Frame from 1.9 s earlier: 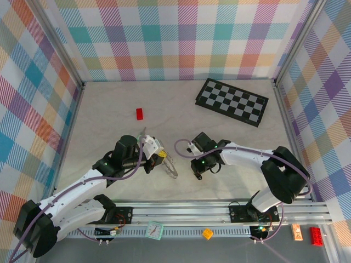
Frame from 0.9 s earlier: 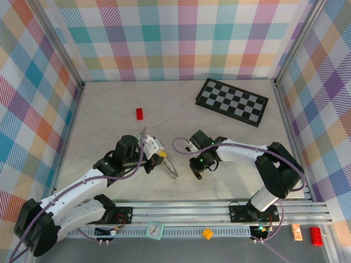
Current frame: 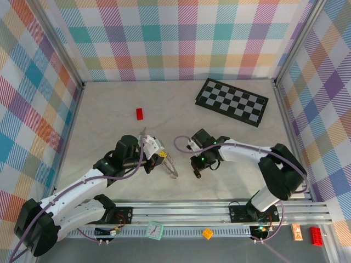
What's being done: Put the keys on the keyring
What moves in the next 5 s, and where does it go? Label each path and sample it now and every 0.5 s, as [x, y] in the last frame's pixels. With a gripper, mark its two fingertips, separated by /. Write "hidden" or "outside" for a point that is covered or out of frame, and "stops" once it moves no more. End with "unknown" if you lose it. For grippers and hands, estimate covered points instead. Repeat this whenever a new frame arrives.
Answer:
large metal keyring with yellow grip: [167, 160] [167, 160] [169, 162] [171, 164] [173, 167] [174, 169] stops
key with black tag: [196, 173] [189, 163] [184, 160] hidden hidden hidden hidden hidden hidden hidden [179, 175]
robot's left gripper: [166, 155]/[166, 155] [166, 156]/[166, 156] [169, 157]/[169, 157] [171, 161]/[171, 161] [175, 162]/[175, 162] [177, 165]/[177, 165] stops
robot's right gripper: [195, 167]/[195, 167] [191, 158]/[191, 158] [184, 159]/[184, 159] [181, 156]/[181, 156] [181, 160]/[181, 160] [180, 160]/[180, 160] [182, 163]/[182, 163] [180, 165]/[180, 165] stops

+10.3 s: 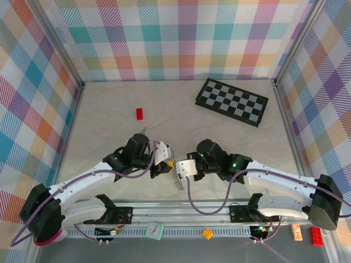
key with black tag: hidden hidden [189, 164] [195, 171] [197, 173] [199, 174] stops
robot's right gripper: [179, 167]/[179, 167] [181, 170]/[181, 169] [190, 160]/[190, 160] [197, 163]/[197, 163] [200, 168]/[200, 168] [200, 170]/[203, 170] [199, 167]/[203, 167] [200, 169]/[202, 169] stops

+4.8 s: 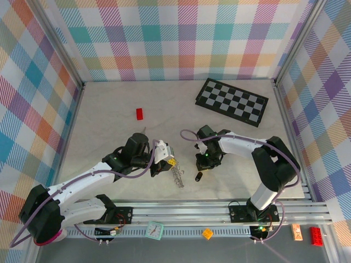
key with black tag: [200, 175] [200, 175] [196, 169] [193, 163] [189, 159] [184, 164] [180, 166] [180, 167] [180, 168] [180, 169] [181, 170]
robot's right gripper: [200, 170]/[201, 170] [200, 171]/[202, 171] [201, 170]/[201, 170] [198, 157]/[198, 157] [189, 156]/[189, 156] [183, 160]/[183, 160] [181, 162]/[181, 162] [181, 159]/[181, 159] [180, 161]/[180, 161] stops

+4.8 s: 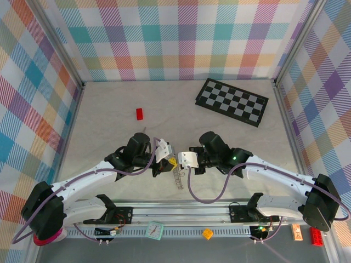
key with black tag: [180, 169] [182, 172] [182, 175] [181, 178] hidden hidden [180, 171] [180, 171] [180, 171] [180, 171] hidden

